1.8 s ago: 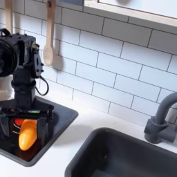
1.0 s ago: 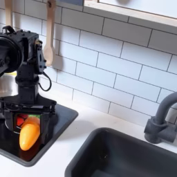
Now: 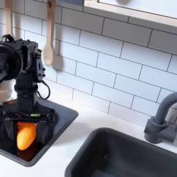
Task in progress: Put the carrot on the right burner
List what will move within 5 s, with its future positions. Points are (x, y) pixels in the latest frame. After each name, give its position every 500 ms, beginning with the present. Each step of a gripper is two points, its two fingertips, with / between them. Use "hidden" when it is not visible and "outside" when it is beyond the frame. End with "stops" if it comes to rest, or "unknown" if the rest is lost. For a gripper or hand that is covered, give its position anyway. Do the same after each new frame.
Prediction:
orange toy carrot: (28, 132) (29, 131) (30, 131) (31, 129) (31, 124) (32, 121) (32, 122) (32, 124) (34, 125) (37, 126) (38, 125)
gripper: (16, 134)/(37, 135) (18, 135)/(35, 135) (19, 135)/(36, 136) (23, 133)/(40, 133) (23, 127)/(39, 128) (24, 123)/(40, 123) (25, 124)/(41, 125) (25, 127)/(40, 127) (23, 128)/(42, 129) (22, 130)/(45, 132) (22, 123)/(46, 124)

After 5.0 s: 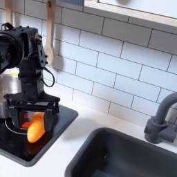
gripper: (22, 123)/(46, 124) (21, 116)/(45, 118) (6, 118)/(33, 119) outside/(25, 131) outside/(5, 141) outside outside outside outside stops

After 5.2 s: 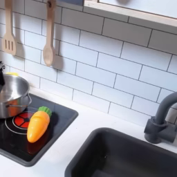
gripper: outside outside outside/(9, 59) outside/(12, 49) outside/(4, 45) (3, 41)/(3, 41) (3, 32)/(3, 32) (6, 19)/(6, 19) (4, 14)/(4, 14) (2, 4)/(2, 4) outside

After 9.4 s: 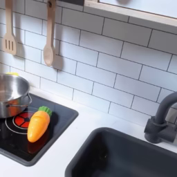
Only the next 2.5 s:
gripper: outside outside outside (1, 25)/(1, 25) outside outside

